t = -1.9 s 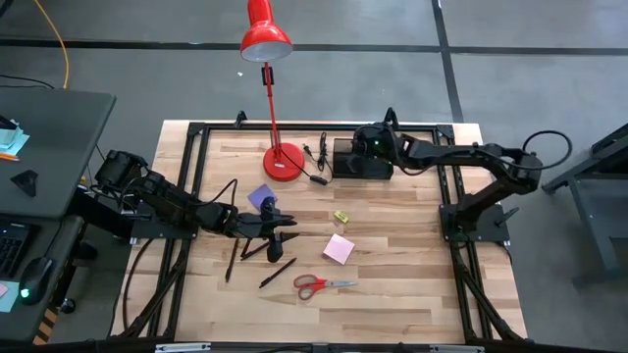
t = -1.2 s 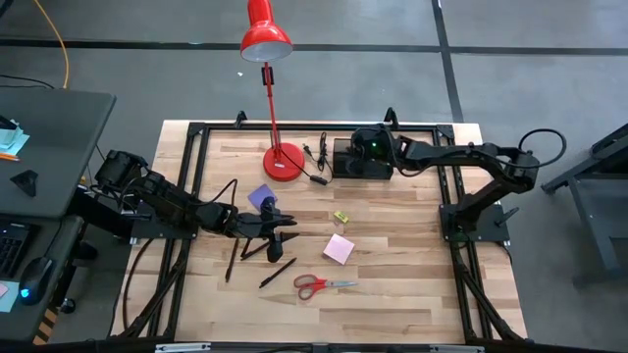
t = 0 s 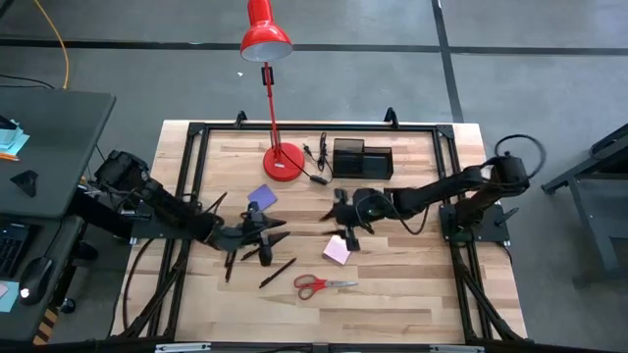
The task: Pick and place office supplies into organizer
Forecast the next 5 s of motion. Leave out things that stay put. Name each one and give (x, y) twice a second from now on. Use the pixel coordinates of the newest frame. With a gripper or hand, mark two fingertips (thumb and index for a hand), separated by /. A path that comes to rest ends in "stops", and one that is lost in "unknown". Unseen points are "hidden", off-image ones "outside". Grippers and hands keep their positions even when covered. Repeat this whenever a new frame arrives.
black pen: (278, 273) (278, 273) (278, 273) (278, 273) (278, 273) (277, 273) (276, 269) (273, 255) (272, 221) (277, 201) (288, 226)
robot's left gripper: (286, 223)/(289, 233) (279, 229)/(282, 240) (279, 232)/(281, 243) (277, 237)/(279, 249) (277, 237)/(279, 249) (277, 238)/(279, 249) (277, 238)/(279, 249) (277, 238)/(279, 249) (277, 238)/(279, 249) (277, 237)/(279, 249) (279, 229)/(282, 243)
robot's right gripper: (321, 235)/(318, 223) (306, 254)/(302, 245) (293, 269)/(288, 260) (290, 269)/(285, 260) (291, 267)/(286, 259) (292, 265)/(291, 264) (291, 263)/(291, 263) (290, 249)/(290, 249) (286, 216)/(286, 215) (290, 198)/(291, 197) (300, 229)/(300, 228)

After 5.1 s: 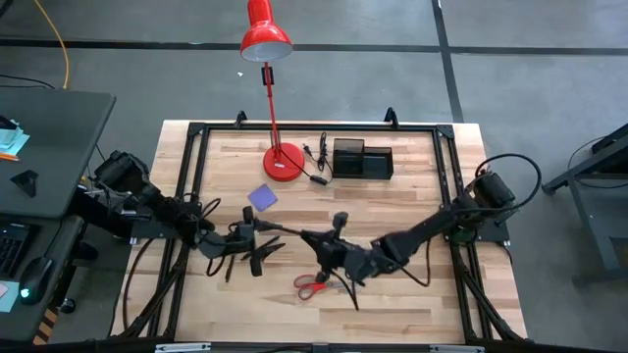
black pen: (290, 230) (291, 242) (291, 247) (291, 248) (290, 248) (290, 248) (292, 246) (298, 233) (319, 204) (328, 164) (331, 147)
robot's left gripper: (282, 227)/(285, 244) (287, 234)/(286, 253) (282, 240)/(281, 254) (283, 243)/(281, 252) (282, 245)/(282, 249) (282, 246)/(282, 249) (283, 243)/(282, 246) (287, 232)/(287, 235) (315, 199)/(316, 203) (326, 151)/(328, 155) (329, 142)/(330, 144)
robot's right gripper: (303, 234)/(303, 234) (310, 249)/(310, 248) (309, 251)/(309, 250) (309, 251)/(309, 250) (309, 251)/(309, 250) (309, 251)/(309, 250) (309, 252)/(310, 247) (330, 253)/(335, 242) (353, 264)/(358, 252) stops

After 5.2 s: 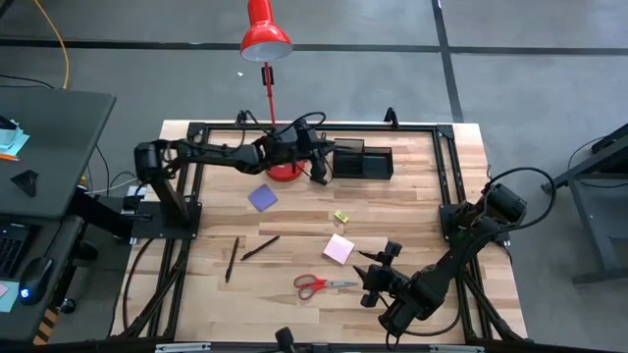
black pen: (335, 146) (338, 138) (337, 134) stops
robot's left gripper: (335, 144)/(336, 146) (346, 135)/(346, 137) (336, 133)/(337, 136) (341, 139)/(342, 142) (342, 151)/(343, 152) (336, 149)/(336, 151) (314, 197)/(314, 199) (308, 228)/(307, 230) (301, 232)/(301, 235) (302, 227)/(302, 229) (300, 210)/(300, 212)
robot's right gripper: (354, 265)/(360, 253) (355, 266)/(361, 254) (355, 264)/(361, 252) (355, 264)/(361, 253) (354, 262)/(360, 251) (357, 254)/(364, 244) (354, 245)/(363, 234) (352, 219)/(359, 208) (324, 195)/(326, 183) (339, 144)/(339, 135) (362, 109)/(364, 102)

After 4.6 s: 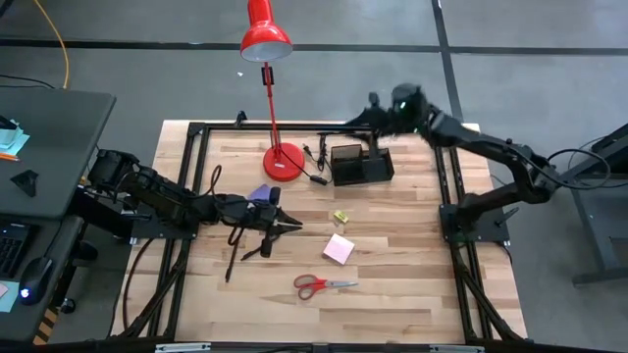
black desk organizer: (361, 165) (361, 165) (361, 165) (361, 165) (361, 165) (361, 165) (356, 165) (353, 167) (351, 172) (348, 176) (346, 176)
black lamp cord: (318, 161) (318, 161) (318, 161) (318, 161) (318, 161) (318, 161) (316, 162) (314, 165) (312, 168) (310, 172) (309, 173)
hand on the right: outside outside (395, 342)/(402, 326) (393, 339)/(400, 321) (389, 332)/(395, 315) (388, 334)/(394, 316) (383, 338)/(391, 321) (380, 342)/(391, 325) (378, 343)/(386, 326) (377, 343)/(381, 328) (374, 333)/(380, 316)
robot's left gripper: (303, 225)/(302, 227) (297, 200)/(297, 201) (292, 181)/(292, 183) (291, 190)/(291, 192) stops
robot's right gripper: (344, 132)/(344, 123) (366, 107)/(369, 100) (348, 117)/(349, 109) (343, 123)/(342, 117) (344, 130)/(343, 124) (344, 136)/(344, 132) (345, 142)/(345, 136) (344, 146)/(344, 140) (348, 152)/(349, 147) (344, 158)/(344, 152) (338, 140)/(338, 134)

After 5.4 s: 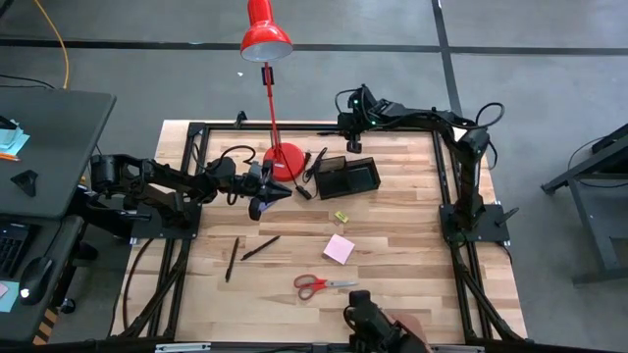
hand on the right: (376, 331)/(386, 315) (378, 331)/(392, 314) (376, 327)/(390, 310) (375, 325)/(390, 307) (373, 323)/(389, 305) (377, 326)/(391, 304) (382, 328)/(394, 303) (389, 326)/(400, 302) (390, 324)/(401, 300) (385, 323)/(397, 302) (380, 322)/(393, 303)
robot's right gripper: (338, 137)/(338, 131) (340, 137)/(340, 132) (338, 138)/(338, 133) (339, 142)/(339, 137) (337, 137)/(337, 131) (343, 141)/(343, 136) (346, 145)/(346, 145) (354, 139)/(354, 137) (352, 134)/(353, 130) (345, 135)/(345, 131) (341, 140)/(340, 137)

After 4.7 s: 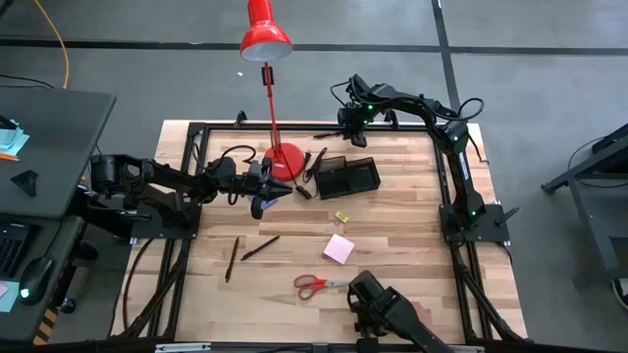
black pen: (332, 134) (332, 134) (332, 134) (332, 134) (332, 134) (331, 135) (328, 133) (317, 138) (304, 143) (300, 147) (293, 155)
hand on the right: (382, 323)/(395, 303) (379, 321)/(392, 302) (377, 319)/(389, 299) (377, 319)/(388, 299) (378, 320)/(388, 301) (379, 321)/(391, 302) (377, 320)/(391, 301) (367, 332)/(379, 316) (357, 346)/(365, 333) (353, 351)/(359, 340) outside
robot's left gripper: (292, 189)/(292, 191) (292, 190)/(292, 192) (292, 189)/(292, 191) (292, 189)/(292, 191) (292, 189)/(292, 191) (292, 189)/(292, 191) (292, 190)/(292, 192) (292, 185)/(292, 187) (282, 158)/(282, 160) (265, 163)/(266, 168) (265, 153)/(267, 162)
robot's right gripper: (344, 140)/(343, 137) (336, 139)/(335, 136) (333, 139)/(332, 133) (342, 136)/(341, 131) (344, 142)/(343, 138) (344, 144)/(344, 143) (337, 136)/(337, 136) (327, 130)/(327, 130) (318, 143)/(318, 143) (316, 149)/(316, 149) (309, 153)/(309, 153)

